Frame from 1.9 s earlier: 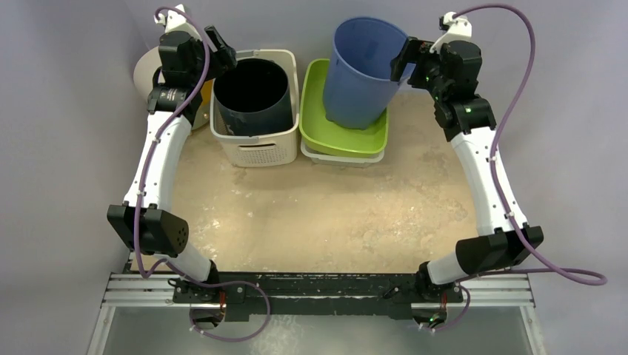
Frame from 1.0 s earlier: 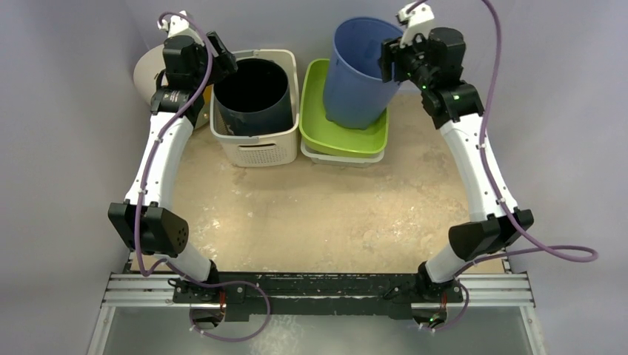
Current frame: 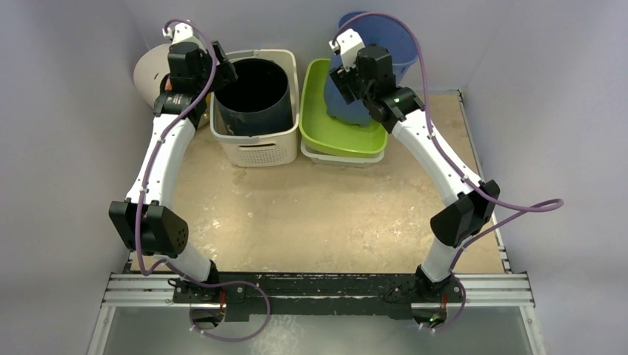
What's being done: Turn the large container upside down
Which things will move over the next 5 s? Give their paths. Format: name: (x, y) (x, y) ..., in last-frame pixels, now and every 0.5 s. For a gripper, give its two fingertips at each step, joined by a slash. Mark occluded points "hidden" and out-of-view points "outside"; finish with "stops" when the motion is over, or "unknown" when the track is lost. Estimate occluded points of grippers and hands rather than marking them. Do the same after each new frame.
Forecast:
large blue bucket: (369, 67) (365, 72) (367, 71) (371, 69) (376, 74) (378, 86) (380, 98) (374, 100) (387, 95) (407, 95) (445, 101)
lime green tub: (343, 108) (343, 108) (343, 108) (344, 107) (346, 104) (346, 104) (345, 103) (343, 103) (344, 93) stops
shallow white mesh basket: (342, 122) (342, 122) (342, 122) (342, 122) (344, 120) (344, 120) (344, 120) (344, 120) (335, 111) (327, 107) (329, 108)
robot's left gripper: (211, 76)/(233, 66) (211, 78)/(233, 69) (214, 86)/(235, 77) (213, 87)/(235, 78) (213, 87)/(235, 78) (210, 85)/(232, 76) (210, 83)/(232, 73) (210, 82)/(232, 72) (211, 84)/(233, 75) stops
robot's right gripper: (349, 83)/(373, 68) (345, 73)/(370, 56) (341, 81)/(365, 63) (357, 83)/(376, 72) (369, 74)/(369, 74) (371, 67)/(371, 67) (394, 88)/(394, 88) (413, 99)/(413, 99) (428, 100)/(429, 101) (413, 156)/(414, 157) (415, 159)/(416, 160)

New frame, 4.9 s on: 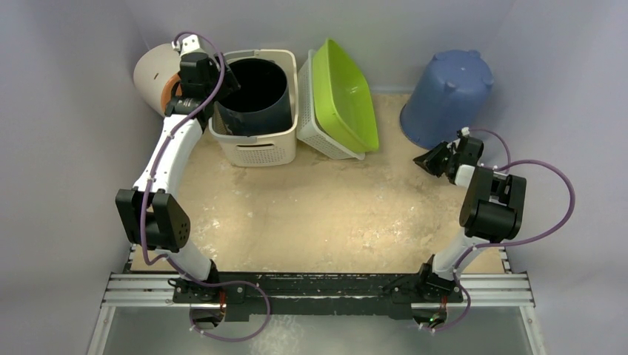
large blue bucket: (446, 100) (439, 103) (440, 104) (440, 104) (441, 104) (442, 104) (441, 104) (442, 105) (461, 114) (467, 118) (467, 118)
lime green tub: (345, 97) (345, 97) (345, 97) (345, 98) (342, 101) (341, 105) (342, 106) (355, 106) (356, 110) (339, 104) (327, 131)
shallow white mesh basket: (329, 108) (329, 108) (329, 108) (332, 109) (336, 112) (341, 116) (343, 118) (352, 120) (367, 130) stops
robot's right gripper: (415, 159)/(416, 160) (417, 149)/(424, 155) (373, 95)/(387, 94) (330, 98)/(344, 92) (318, 101)/(336, 93) (307, 123)/(326, 112) (303, 141)/(320, 129) (315, 143)/(324, 137) (321, 127)/(322, 127) (311, 93)/(311, 93) (313, 122)/(314, 121)

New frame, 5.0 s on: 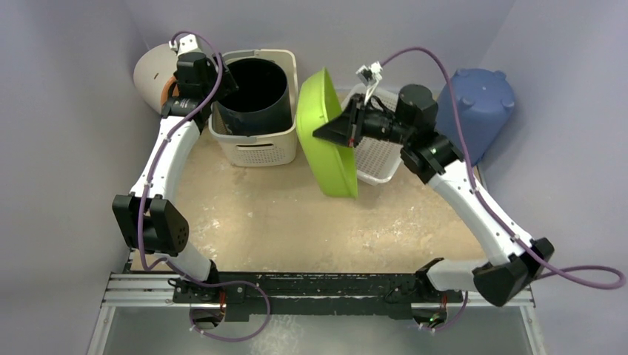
lime green tub: (327, 134) (313, 151) (299, 198) (313, 208) (317, 199) (310, 196) (309, 203) (309, 206) (306, 205) (301, 211) (291, 221)
robot's right gripper: (315, 130)/(315, 130) (312, 153)/(312, 152) (294, 199)/(294, 199) (328, 202)/(328, 202) (343, 178)/(343, 179) (342, 186)/(343, 187) (368, 250)/(368, 250) (362, 223)/(372, 224) (356, 170)/(368, 170) (338, 155)/(349, 153) (318, 168)/(327, 164)

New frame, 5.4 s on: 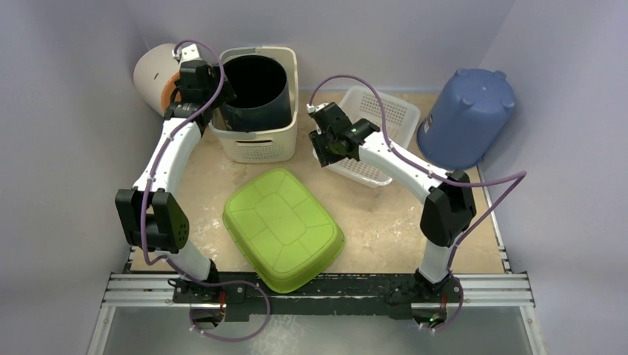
shallow white mesh basket: (367, 136) (368, 136) (381, 144) (352, 123) (339, 110) (349, 111) (358, 113) (356, 118) (354, 123) stops
robot's left gripper: (206, 98)/(229, 89) (206, 99)/(228, 89) (202, 100)/(225, 90) (198, 99)/(221, 89) (193, 98)/(216, 88) (193, 98)/(216, 88) (192, 100)/(215, 89) (194, 101)/(216, 91) stops
robot's right gripper: (323, 161)/(333, 156) (330, 167)/(340, 161) (331, 164)/(333, 163) (325, 114)/(328, 113) (350, 88)/(352, 89) (378, 104)/(380, 105) (379, 152)/(379, 152) (374, 165)/(376, 166) (382, 149)/(386, 151) (404, 141)/(411, 143) (410, 165)/(433, 173)

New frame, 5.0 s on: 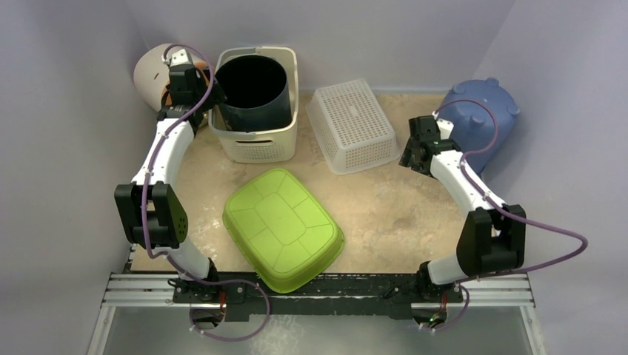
large blue bucket: (468, 128) (464, 115) (460, 99) (457, 85) stops
shallow white mesh basket: (352, 127) (352, 127) (352, 127) (352, 127) (353, 127) (354, 128) (362, 130) (394, 132) stops
robot's right gripper: (411, 165)/(434, 174) (435, 157)/(456, 166) (432, 123)/(453, 128) (425, 105)/(447, 108) (370, 98)/(391, 95) (337, 109)/(353, 104) (347, 116)/(366, 112) (383, 114)/(403, 115) (362, 127)/(382, 122) (305, 172)/(323, 160) (278, 218)/(293, 203)

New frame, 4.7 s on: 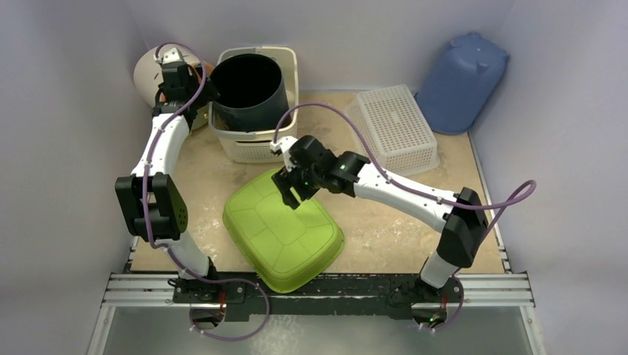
lime green tub: (284, 229) (284, 229) (285, 229) (325, 218) (348, 214) (348, 214) (349, 213) (358, 212) (376, 213) stops
robot's right gripper: (286, 200)/(301, 185) (281, 227)/(295, 213) (284, 229)/(302, 219) (327, 206)/(349, 206) (348, 194)/(370, 194) (300, 214)/(319, 205) (290, 231)/(307, 220) (321, 246)/(343, 239) (345, 220)/(367, 218) (305, 206)/(326, 199) (287, 205)/(306, 197)

